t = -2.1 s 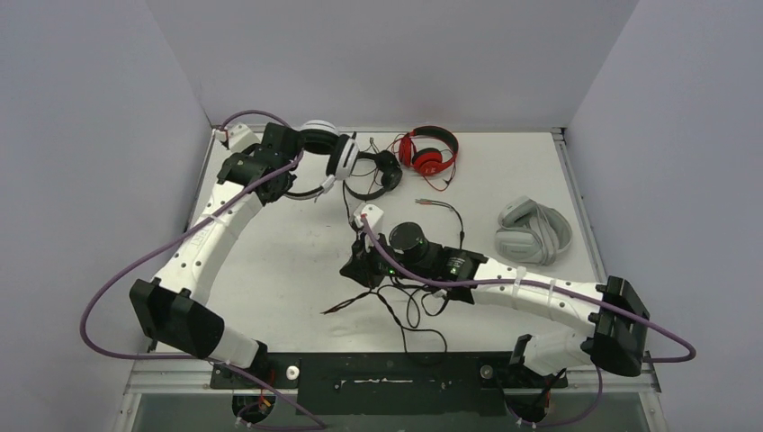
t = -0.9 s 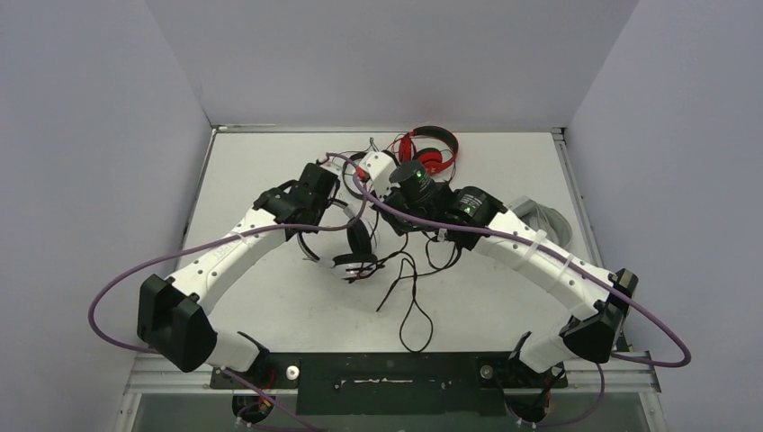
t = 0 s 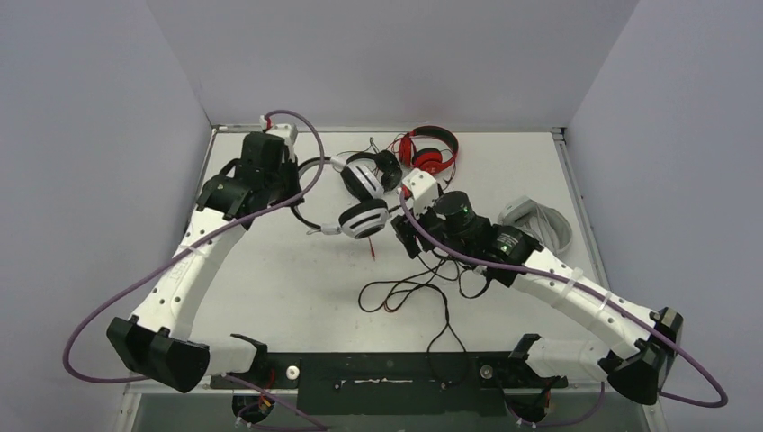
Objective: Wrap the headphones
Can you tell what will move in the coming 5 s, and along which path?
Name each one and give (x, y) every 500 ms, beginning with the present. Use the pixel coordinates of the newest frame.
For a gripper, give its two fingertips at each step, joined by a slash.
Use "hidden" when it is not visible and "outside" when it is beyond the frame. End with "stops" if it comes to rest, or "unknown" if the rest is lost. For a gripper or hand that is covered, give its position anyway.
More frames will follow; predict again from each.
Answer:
white and black headphones: (341, 198) (337, 133) (336, 94) (309, 57) (319, 99) (332, 141) (356, 169) (375, 173) (373, 158) (365, 146) (343, 134)
robot's left gripper: (298, 193)/(301, 193) (291, 128)/(293, 128) (308, 109)/(310, 108) (294, 71)/(295, 69) (307, 131)/(308, 129) (308, 166)/(309, 164) (340, 198)/(341, 197) (367, 201)/(368, 199) (375, 185)/(375, 183) (369, 172)/(369, 170) (299, 164)/(301, 162)
robot's right gripper: (397, 234)/(419, 214) (388, 225)/(418, 202) (380, 225)/(404, 205) (394, 243)/(402, 237) (376, 213)/(402, 188) (379, 181)/(392, 172) (373, 188)/(377, 186) (360, 228)/(363, 224) (358, 231)/(365, 223) (351, 245)/(352, 243) (339, 274)/(341, 272)

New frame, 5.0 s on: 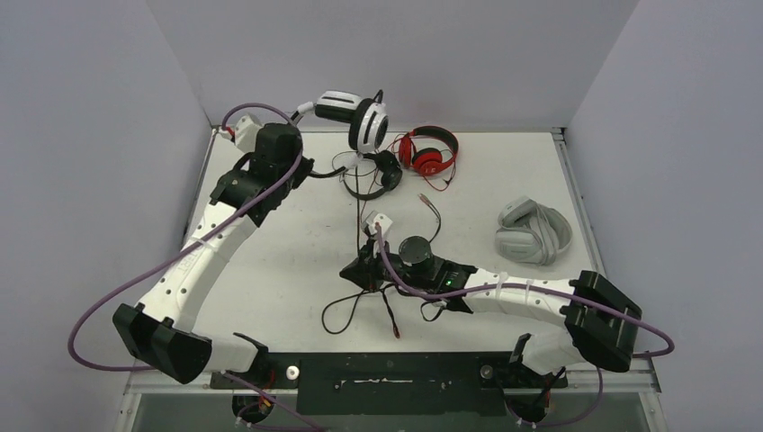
white and black headphones: (343, 132) (327, 168) (346, 213) (356, 242) (363, 253) (369, 253) (373, 233) (372, 191) (370, 154) (369, 135) (366, 119)
robot's left gripper: (305, 162)/(306, 160) (265, 174)/(267, 173) (300, 199)/(302, 200) (324, 212)/(325, 213) (334, 216)/(336, 218) (347, 219)/(349, 220) (341, 210)/(343, 211) (336, 179)/(339, 179) (324, 150)/(326, 149) (325, 132)/(328, 131) (320, 104)/(322, 103)
robot's right gripper: (340, 273)/(341, 271) (346, 244)/(348, 242) (385, 213)/(388, 211) (391, 210)/(394, 207) (410, 216)/(414, 213) (414, 217)/(420, 214) (406, 220)/(424, 210) (418, 223)/(444, 215) (397, 232)/(420, 221) (372, 226)/(395, 215) (374, 218)/(399, 206)

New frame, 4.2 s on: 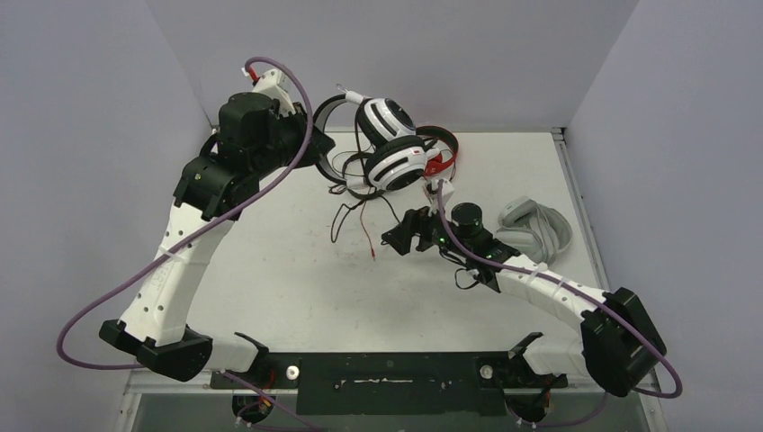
white and black headphones: (371, 143) (368, 127) (364, 112) (361, 96) (344, 85) (303, 90) (319, 165) (342, 227) (340, 248) (367, 214) (380, 191)
robot's left gripper: (330, 142)/(332, 141) (322, 119)/(324, 118) (322, 97)/(324, 96) (323, 100)/(325, 99) (309, 96)/(311, 95) (263, 112)/(265, 110) (265, 168)/(267, 168) (295, 194)/(297, 195) (313, 204)/(315, 206) (331, 189)/(333, 190) (347, 187)/(349, 187)
robot's right gripper: (383, 235)/(404, 224) (378, 215)/(402, 204) (376, 222)/(399, 209) (369, 209)/(392, 190) (361, 211)/(362, 210) (356, 274)/(357, 272) (360, 244)/(362, 242) (388, 204)/(391, 202) (409, 199)/(412, 197) (411, 225)/(417, 222) (409, 238)/(413, 236)

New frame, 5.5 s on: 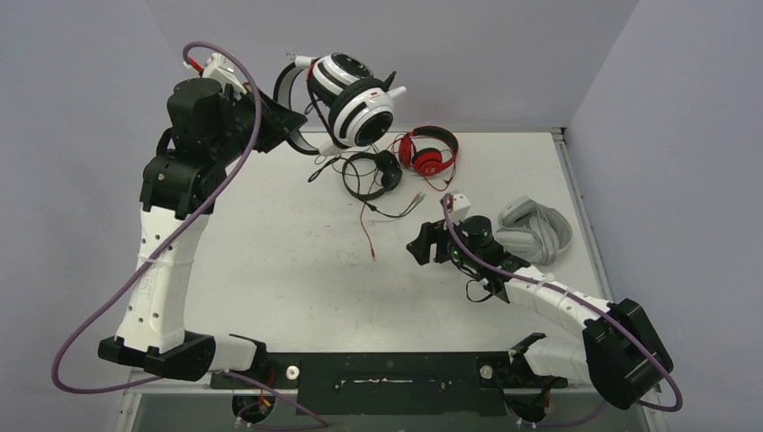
white and black headphones: (336, 104) (339, 98) (341, 93) (304, 56) (183, 94) (169, 111) (194, 109) (237, 94) (322, 99) (366, 117) (368, 122)
robot's left gripper: (302, 118)/(304, 117) (307, 113)/(309, 111) (317, 107)/(318, 106) (282, 80)/(283, 78) (180, 142)/(181, 139) (169, 165)/(168, 163) (157, 194)/(157, 191) (216, 143)/(217, 141) (305, 122)/(307, 120) (333, 137)/(335, 135) (329, 139)/(331, 138)
robot's right gripper: (408, 245)/(430, 237) (391, 232)/(416, 215) (373, 211)/(391, 200) (394, 212)/(395, 211) (507, 191)/(509, 192) (634, 152)/(635, 155) (651, 163)/(655, 208) (496, 126)/(530, 146) (390, 178)/(418, 161) (361, 192)/(384, 170) (364, 176)/(371, 170)

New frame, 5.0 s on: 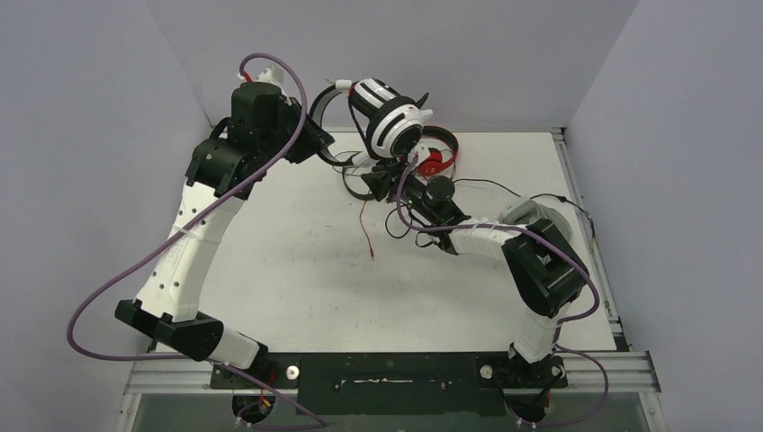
white and black headphones: (368, 122) (354, 129) (358, 160) (360, 191) (360, 217) (357, 230) (353, 243) (354, 249) (373, 232) (391, 213) (376, 156)
robot's left gripper: (330, 140)/(332, 138) (309, 142)/(312, 141) (319, 175)/(321, 174) (311, 203)/(313, 202) (316, 205)/(318, 206) (320, 210)/(322, 211) (325, 217)/(326, 219) (328, 216)/(330, 217) (347, 224)/(349, 225) (365, 195)/(367, 196) (360, 157)/(362, 157)
robot's right gripper: (362, 175)/(371, 169) (374, 215)/(375, 213) (353, 254)/(354, 252) (346, 258)/(348, 255) (349, 223)/(350, 222) (365, 237)/(366, 236) (383, 232)/(385, 231) (396, 230)/(399, 228) (395, 225)/(398, 223) (391, 216)/(395, 212) (386, 234)/(391, 229)

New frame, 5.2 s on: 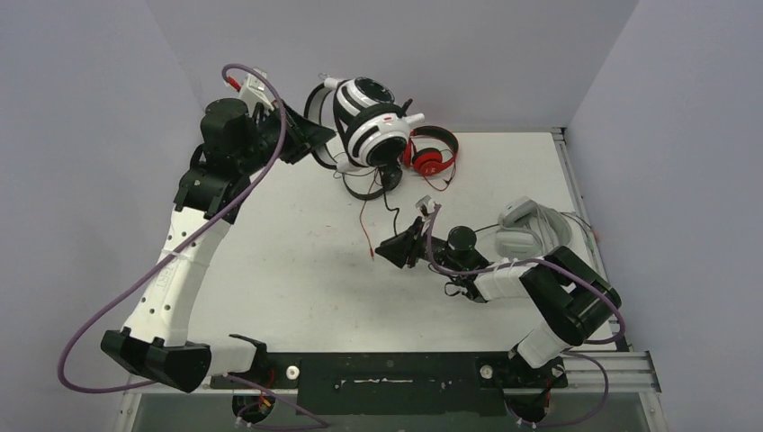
white and black headphones: (360, 124) (323, 113) (334, 156) (345, 199) (358, 229) (383, 194) (382, 178) (343, 144) (342, 173) (343, 207) (343, 240)
light grey headphones: (533, 232) (526, 248) (521, 247) (517, 247) stops
robot's left gripper: (332, 133)/(334, 131) (280, 124)/(282, 122) (292, 162)/(295, 162) (312, 190)/(315, 191) (325, 198)/(327, 199) (350, 185)/(352, 184) (350, 180)/(353, 179) (300, 160)/(303, 158) (291, 189)/(294, 189) (290, 199)/(293, 200) (312, 205)/(314, 207)
robot's right gripper: (375, 249)/(380, 244) (367, 284)/(370, 276) (351, 228)/(353, 221) (393, 164)/(395, 163) (403, 181)/(406, 180) (405, 211)/(412, 206) (385, 229)/(389, 224) (357, 276)/(358, 271) (347, 237)/(348, 233) (367, 221)/(369, 219) (380, 219)/(384, 215)

